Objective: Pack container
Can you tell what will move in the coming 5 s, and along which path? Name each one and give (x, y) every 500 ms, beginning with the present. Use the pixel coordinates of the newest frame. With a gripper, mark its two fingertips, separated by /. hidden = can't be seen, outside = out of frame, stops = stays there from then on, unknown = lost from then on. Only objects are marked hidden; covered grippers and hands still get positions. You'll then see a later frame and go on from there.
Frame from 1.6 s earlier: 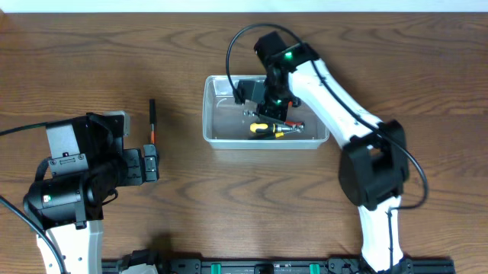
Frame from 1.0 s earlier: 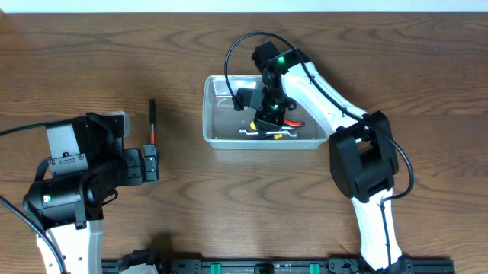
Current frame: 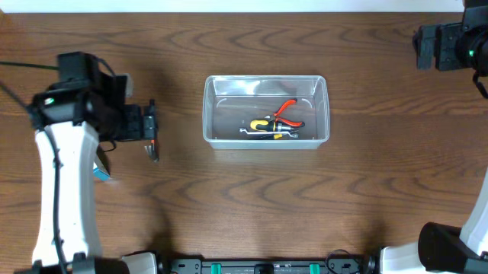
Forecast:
small black-handled hammer: (152, 130) (152, 130) (152, 130) (152, 130) (152, 130) (152, 130) (152, 130) (152, 131) (188, 65) (271, 106) (280, 128)
robot's left gripper: (117, 130)/(157, 128) (135, 139)/(172, 141) (143, 152)/(177, 154) (137, 156)/(170, 155) (141, 157)/(167, 156) (150, 157)/(159, 156) (154, 157)/(157, 157) (154, 159)/(157, 159) (180, 103)/(182, 104) (254, 121)/(254, 124) (251, 135)/(253, 142)
robot's right gripper: (413, 40)/(469, 31) (410, 41)/(464, 34) (409, 45)/(463, 38) (411, 47)/(465, 40) stops

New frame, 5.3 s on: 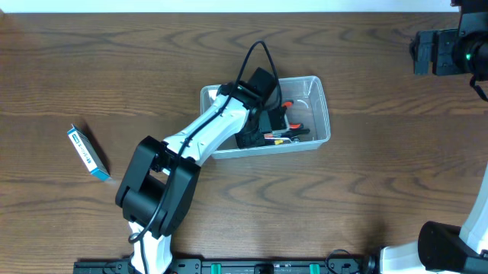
robot's left gripper: (249, 131)/(252, 141) (179, 73)/(210, 101) (53, 135)/(98, 116) (61, 156)/(95, 131) (76, 164)/(107, 141) (79, 161)/(107, 142) (80, 158)/(104, 142) (80, 157)/(104, 141) (84, 160)/(106, 145) (89, 156)/(101, 148) (91, 155)/(99, 150)

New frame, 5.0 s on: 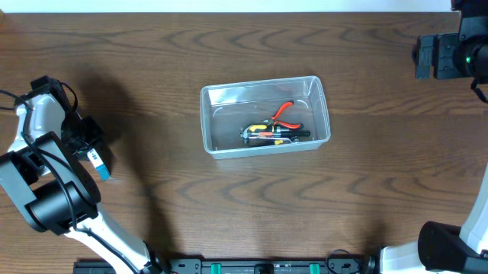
small black-handled hammer: (275, 134) (275, 134) (275, 134) (275, 134) (275, 134) (275, 134) (275, 134) (275, 134) (275, 132) (274, 127) (271, 123)
blue and white box: (91, 154) (91, 151) (143, 117) (195, 82) (241, 111) (261, 136) (263, 141) (263, 141) (263, 141) (258, 136) (253, 131)
stubby yellow and black screwdriver: (271, 129) (271, 129) (271, 129) (271, 129) (271, 129) (271, 129) (271, 129) (271, 129) (271, 127) (269, 121) (266, 116)
robot's left gripper: (91, 155)/(99, 150) (94, 154)/(97, 152) (91, 146)/(94, 144) (181, 87)/(184, 89) (259, 118)/(260, 122) (264, 125)/(267, 136) (262, 122)/(266, 137) (255, 132)/(259, 146) (251, 133)/(256, 145) (240, 125)/(246, 137) (226, 106)/(234, 119)

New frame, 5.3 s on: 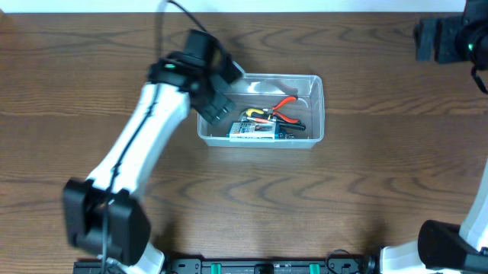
robot's left gripper: (200, 88)/(221, 109) (113, 76)/(156, 84) (120, 107)/(166, 117) (122, 168)/(169, 178) stops
robot's right gripper: (412, 29)/(468, 21) (363, 53)/(402, 50) (376, 71)/(421, 67) (369, 170)/(418, 163) (368, 193)/(415, 186) (368, 193)/(416, 186) (372, 183)/(424, 176) (359, 150)/(407, 144) (352, 154)/(395, 151) (349, 155)/(391, 150) (348, 155)/(391, 150)

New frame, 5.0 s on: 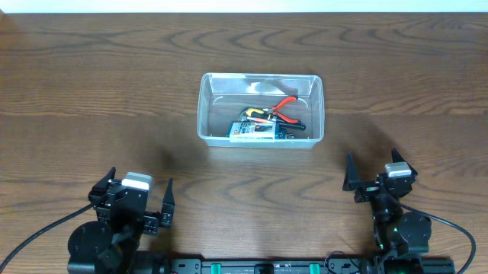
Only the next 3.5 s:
robot's left gripper: (121, 170)/(169, 181) (121, 174)/(168, 184) (137, 165)/(181, 175) (131, 156)/(171, 153) (143, 153)/(184, 158) stops

